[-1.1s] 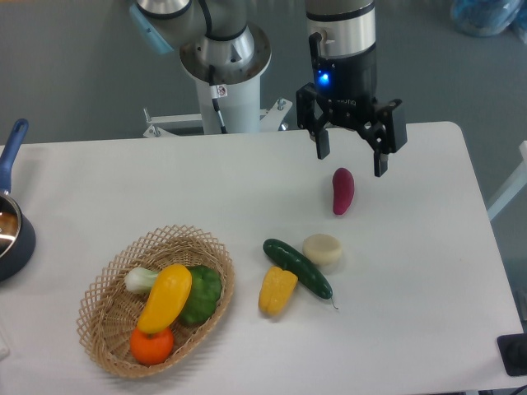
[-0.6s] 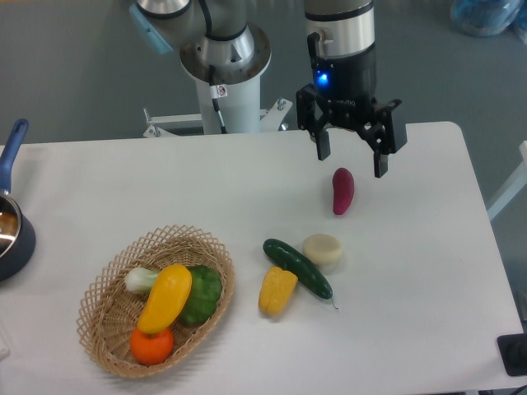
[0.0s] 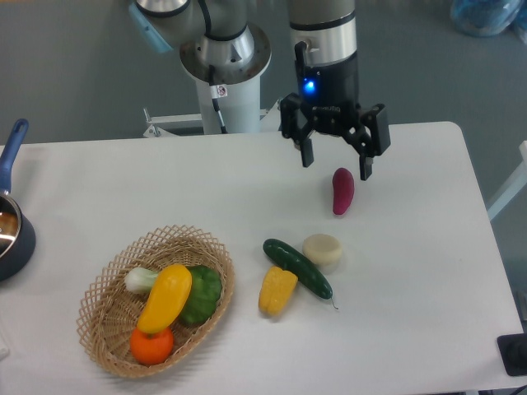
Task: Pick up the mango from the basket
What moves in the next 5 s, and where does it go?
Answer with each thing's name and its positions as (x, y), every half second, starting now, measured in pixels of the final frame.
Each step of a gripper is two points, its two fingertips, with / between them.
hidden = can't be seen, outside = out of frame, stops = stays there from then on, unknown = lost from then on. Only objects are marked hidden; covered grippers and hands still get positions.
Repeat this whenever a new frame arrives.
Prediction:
gripper: (374, 169)/(320, 160) (310, 205)/(252, 200) (247, 249)/(189, 238) (239, 251)/(180, 240) (223, 282)/(170, 270) (219, 300)/(170, 287) (211, 310)/(164, 295) (211, 311)/(165, 297) (205, 312)/(160, 298) (204, 314)/(160, 299) (202, 313)/(168, 301)

